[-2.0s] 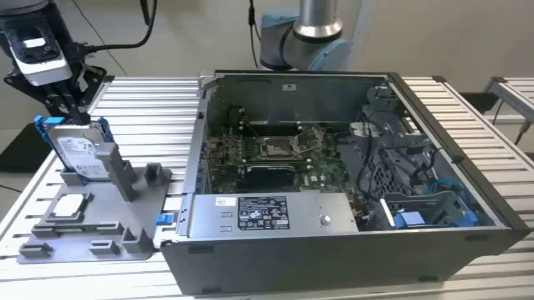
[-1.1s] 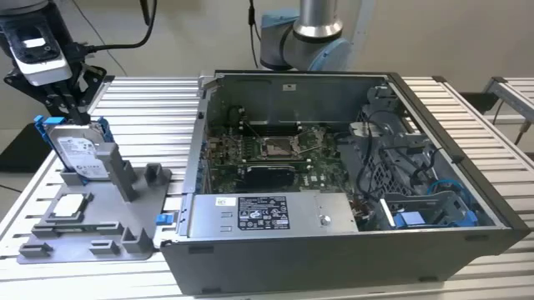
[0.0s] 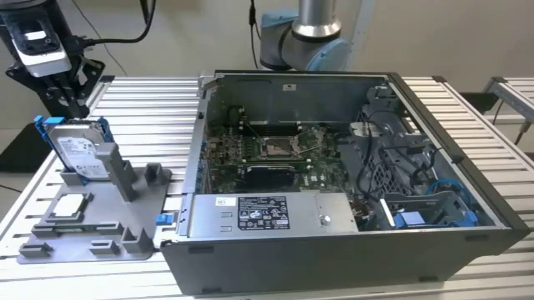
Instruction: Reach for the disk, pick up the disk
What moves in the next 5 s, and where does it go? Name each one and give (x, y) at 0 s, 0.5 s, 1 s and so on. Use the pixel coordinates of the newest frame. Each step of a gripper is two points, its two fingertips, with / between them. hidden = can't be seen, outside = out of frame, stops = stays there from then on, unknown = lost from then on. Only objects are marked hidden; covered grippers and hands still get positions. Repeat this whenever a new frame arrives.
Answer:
gripper: (92, 125)/(92, 125) (79, 123)/(79, 123) (67, 122)/(67, 122) (62, 120)/(62, 120) (62, 121)/(62, 121) (59, 124)/(59, 124) stops

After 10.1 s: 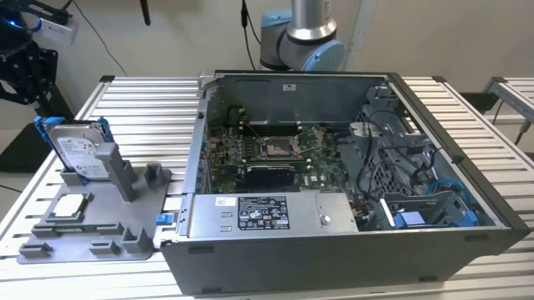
gripper: (56, 125)/(56, 125) (57, 125)/(57, 125) (57, 125)/(57, 125) (67, 103)/(39, 137) (67, 103)/(39, 137) (67, 103)/(39, 137) (67, 104)/(39, 137) (69, 105)/(42, 138) (71, 109)/(45, 142) (73, 112)/(48, 145) (74, 116)/(50, 149)

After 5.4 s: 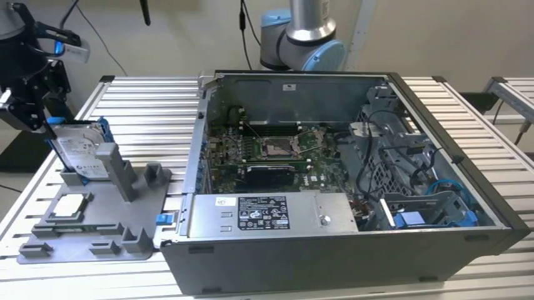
gripper: (75, 118)/(52, 151) (76, 120)/(55, 154) (76, 122)/(56, 155) (77, 125)/(58, 158) (79, 128)/(61, 161) (81, 131)/(64, 164) (82, 133)/(65, 166) (77, 153)/(77, 153) stops

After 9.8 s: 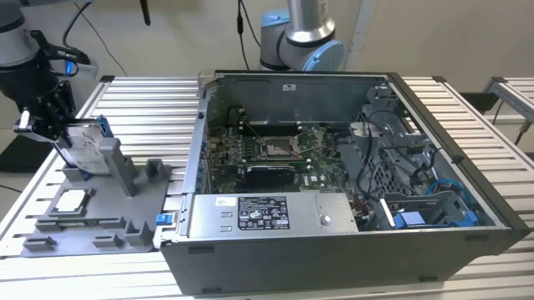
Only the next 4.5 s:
hard disk in blue caddy: (83, 147) (80, 142) (77, 138) (75, 133) (73, 128) (71, 123) (68, 118) (67, 112) (66, 107) (72, 103)
gripper: (76, 150)/(76, 150) (73, 145)/(73, 145) (70, 139)/(70, 139) (66, 134)/(66, 134) (64, 130)/(64, 130) (61, 125)/(61, 125) (56, 119)/(56, 119) (51, 111)/(51, 111) (52, 108)/(52, 108) (58, 105)/(58, 105)

